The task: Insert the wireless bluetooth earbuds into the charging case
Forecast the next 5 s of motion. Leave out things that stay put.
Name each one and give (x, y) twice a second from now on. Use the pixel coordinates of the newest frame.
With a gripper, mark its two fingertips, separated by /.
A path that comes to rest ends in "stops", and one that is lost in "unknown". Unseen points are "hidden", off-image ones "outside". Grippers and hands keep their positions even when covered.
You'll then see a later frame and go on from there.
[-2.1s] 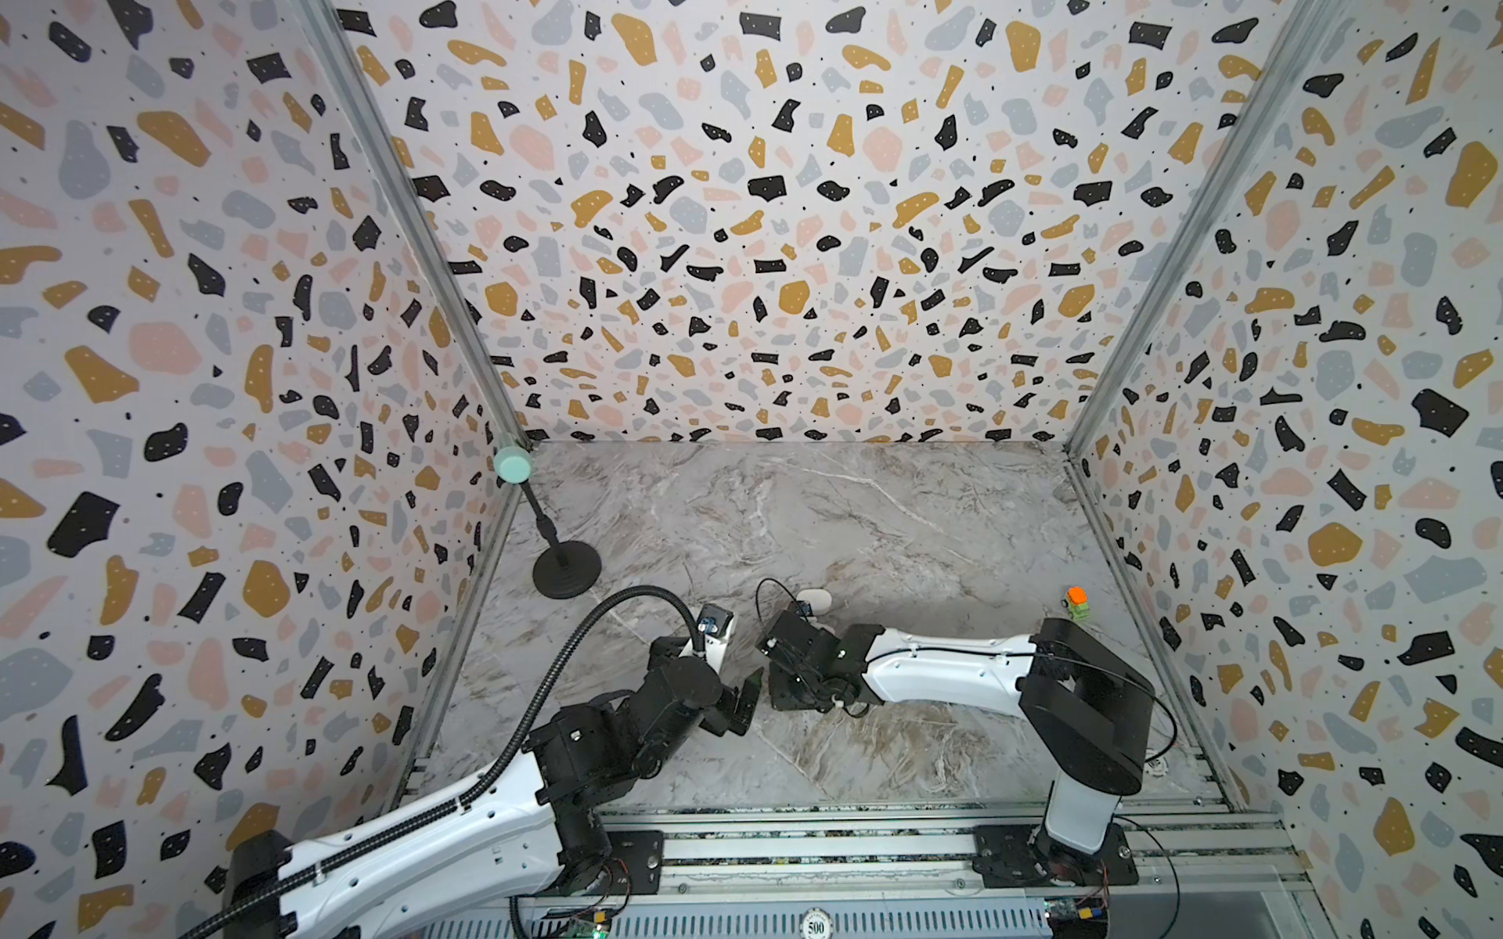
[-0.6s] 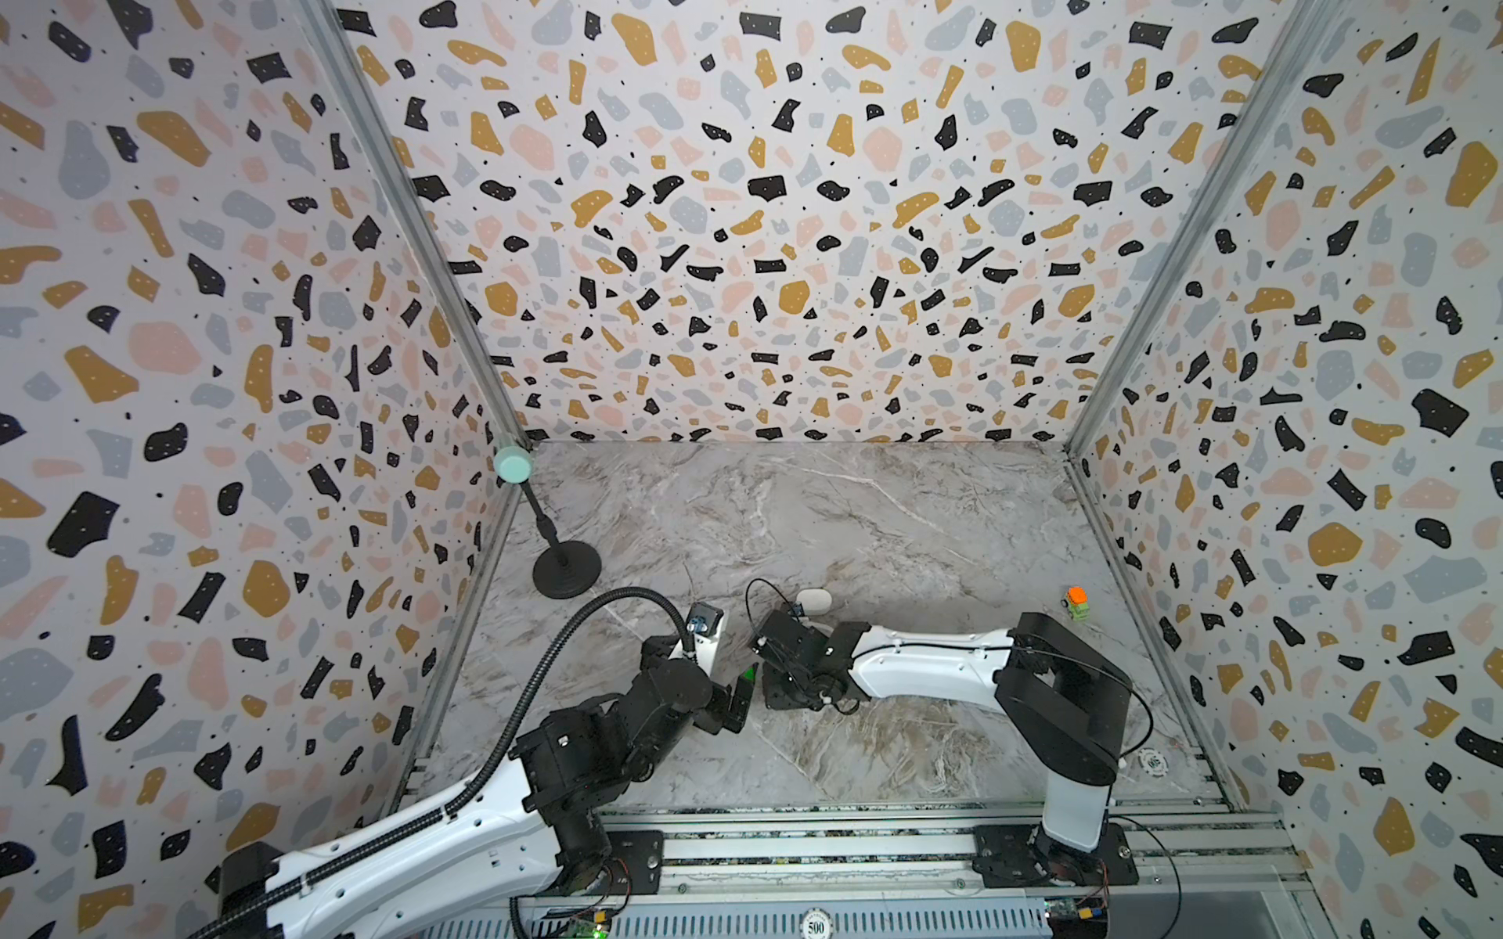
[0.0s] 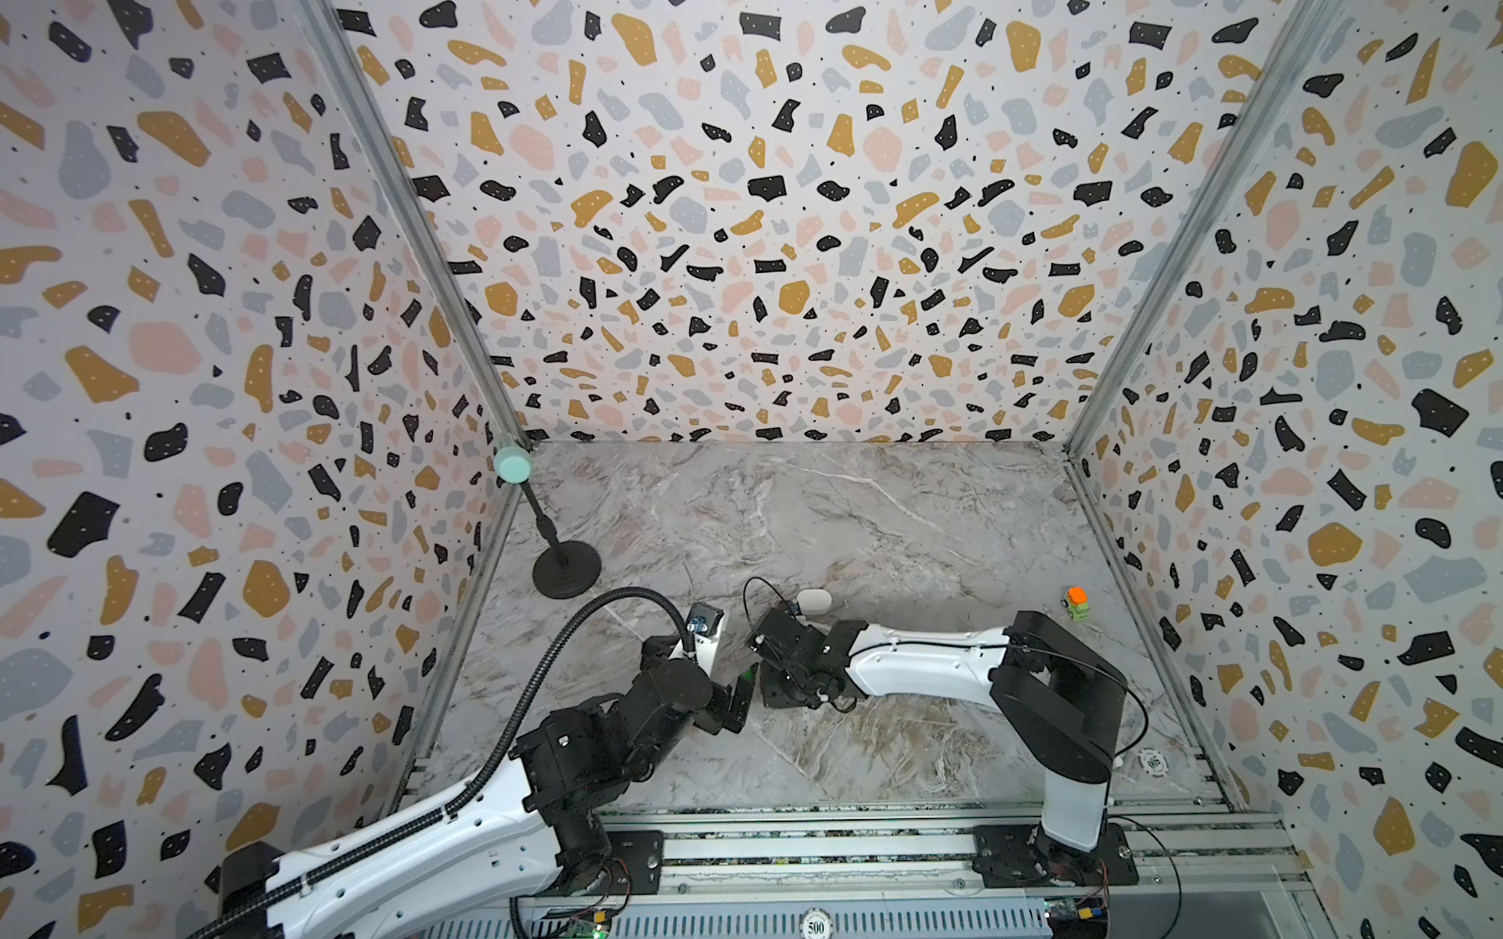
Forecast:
robot's right gripper: (772, 689)/(787, 688) (773, 685)/(788, 684) (774, 681)/(791, 680) (773, 678)/(789, 678) (775, 679)/(789, 678) (777, 679)/(792, 678) (782, 678)/(797, 676) (785, 674)/(799, 673) (789, 660)/(803, 658) (799, 650)/(812, 648) (805, 640)/(818, 638)

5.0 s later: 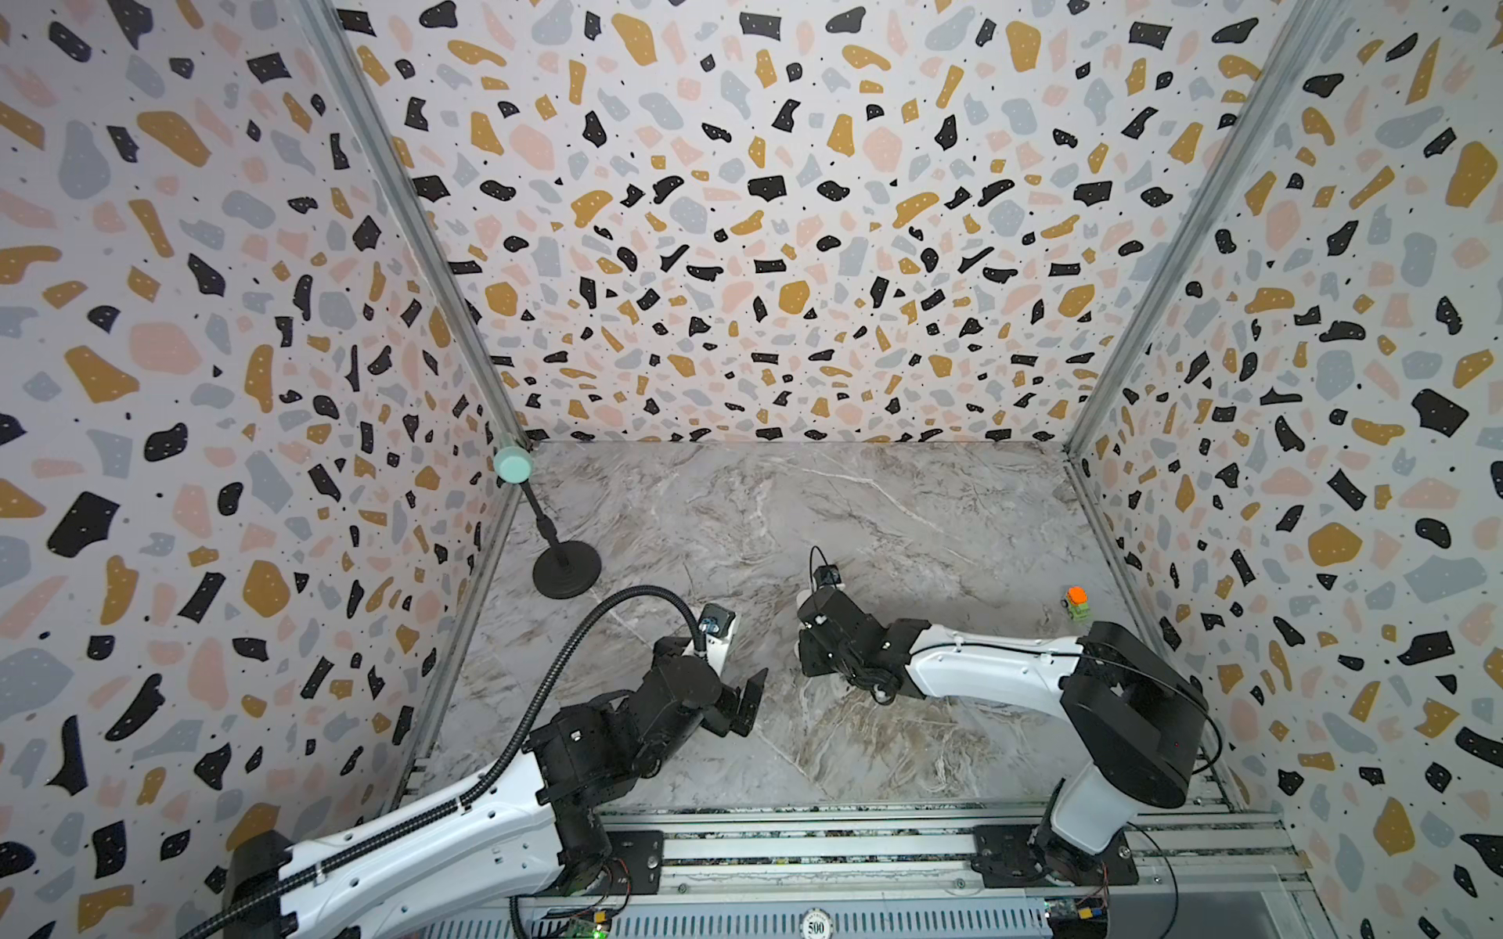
robot's right gripper: (805, 640)/(818, 638) (810, 635)/(823, 633) (807, 632)/(820, 630) (807, 638)/(820, 636) (804, 644)/(817, 642) (804, 645)/(816, 643) (801, 649)/(816, 645) (799, 650)/(818, 645) (787, 638)/(821, 632) (797, 612)/(851, 604) (804, 609)/(854, 596)

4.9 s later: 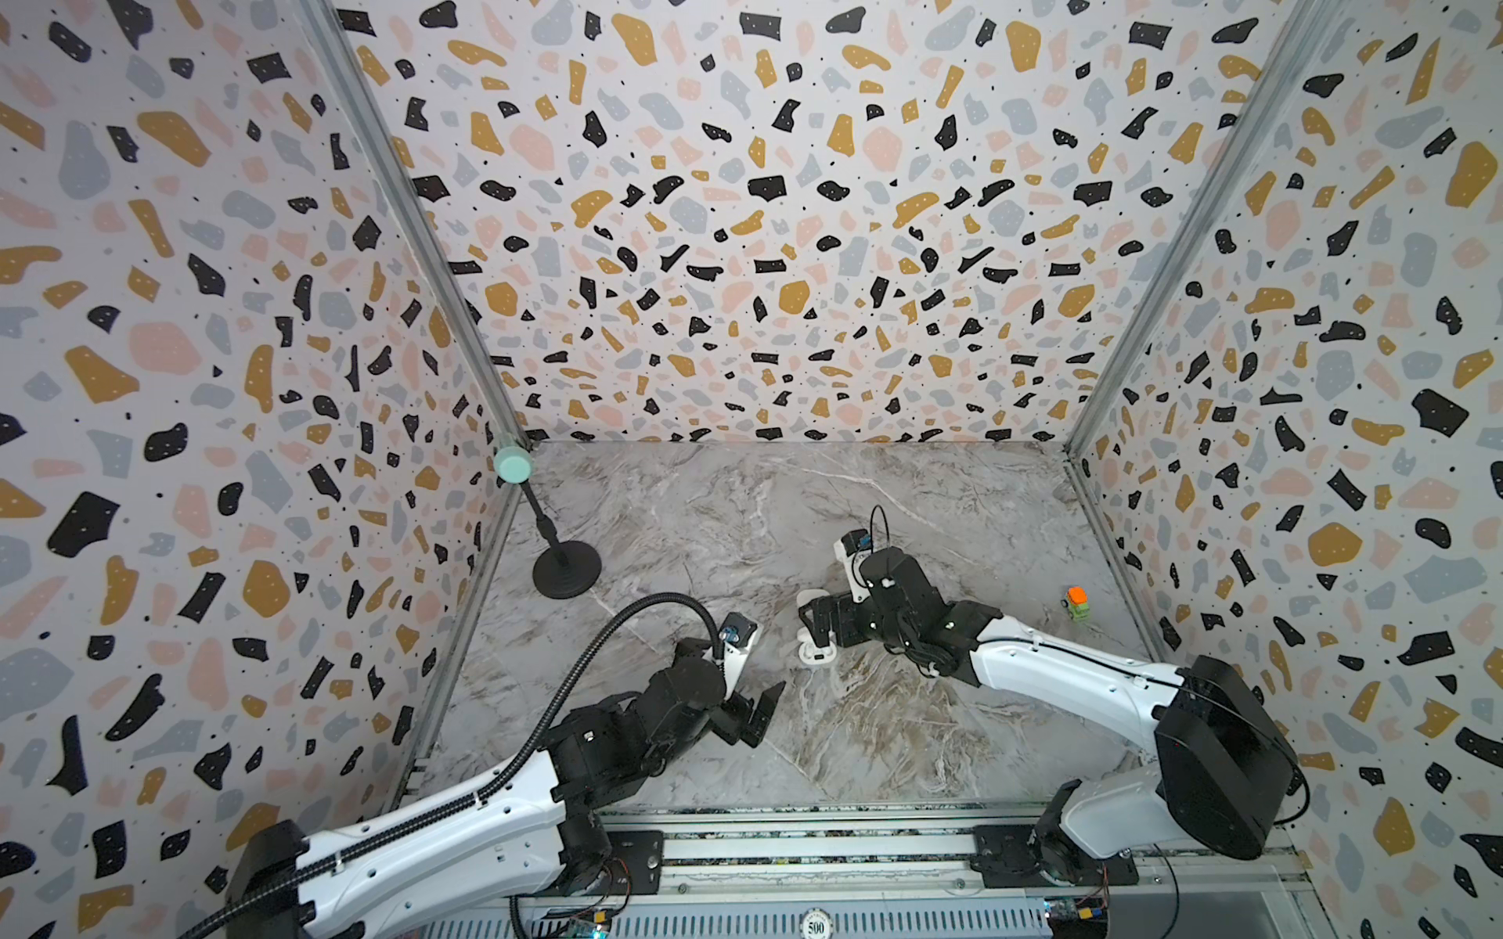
robot's left gripper: (727, 646)/(782, 684) (740, 652)/(790, 697) (729, 639)/(782, 681) (717, 633)/(772, 673) (717, 633)/(772, 673) (717, 633)/(772, 673) (717, 633)/(772, 673) (717, 633)/(772, 673) (717, 633)/(773, 673) (710, 629)/(767, 667) (617, 602)/(688, 605)
robot's right gripper: (802, 611)/(853, 598) (800, 611)/(845, 597) (793, 616)/(834, 602) (790, 620)/(827, 608) (789, 623)/(825, 611) (789, 626)/(824, 614) (787, 632)/(823, 620) (789, 639)/(824, 627) (792, 645)/(827, 632) (812, 606)/(855, 589) (900, 586)/(956, 579)

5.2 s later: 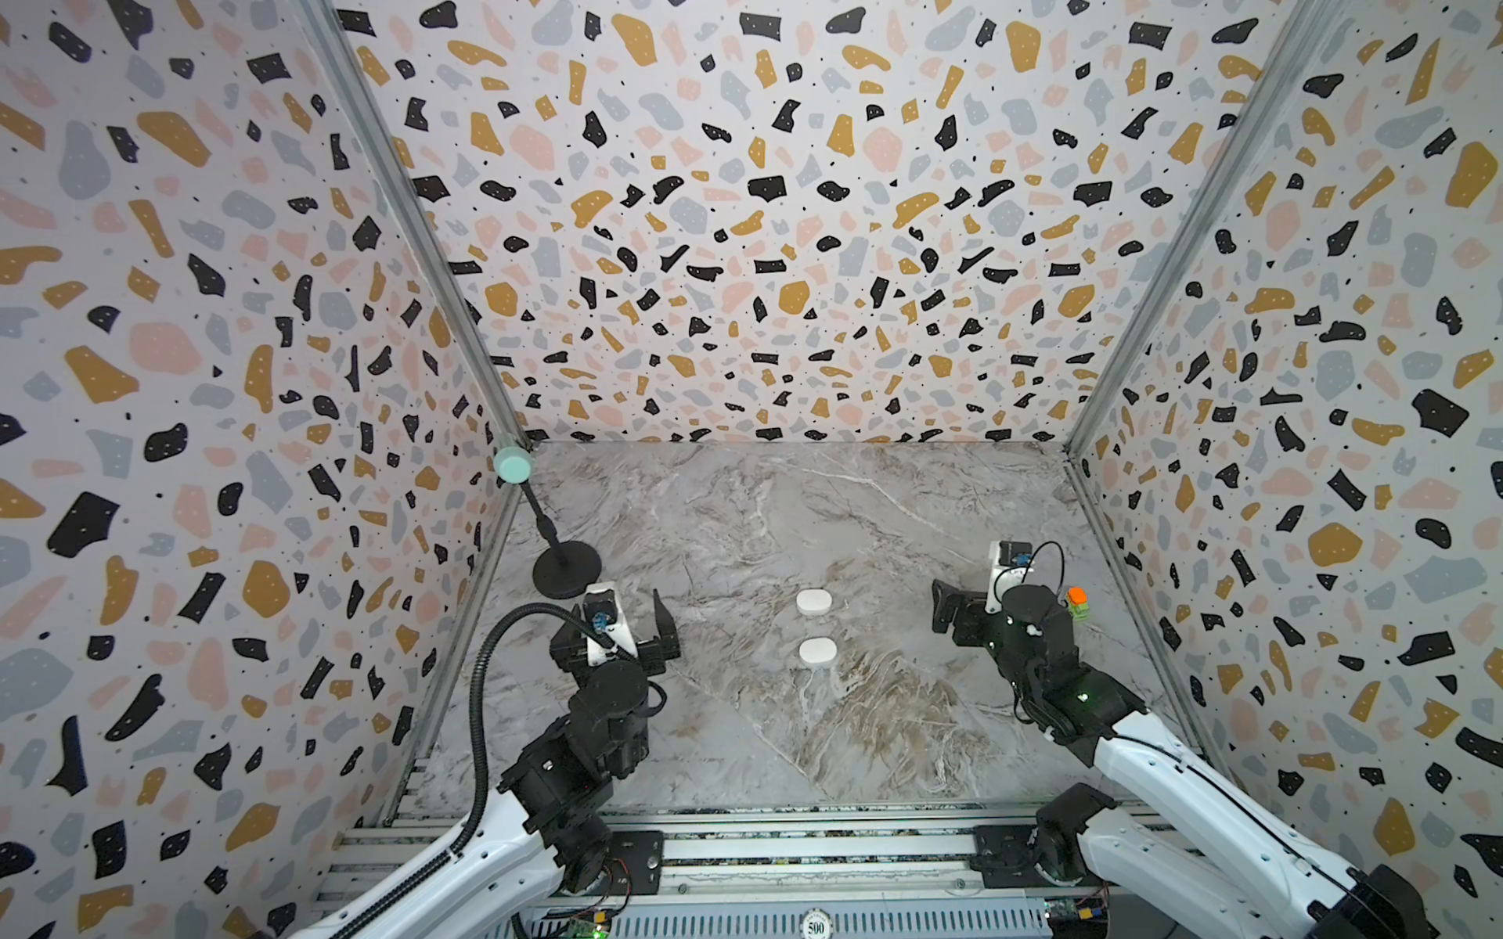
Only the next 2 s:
robot's left gripper: (579, 606)/(651, 592) (527, 612)/(592, 579) (536, 601)/(599, 577) (547, 591)/(609, 574) (556, 584)/(618, 571)
robot's right gripper: (938, 582)/(999, 586) (1018, 575)/(1081, 597) (1025, 578)/(1086, 598) (1011, 577)/(1071, 592) (979, 577)/(1038, 580)

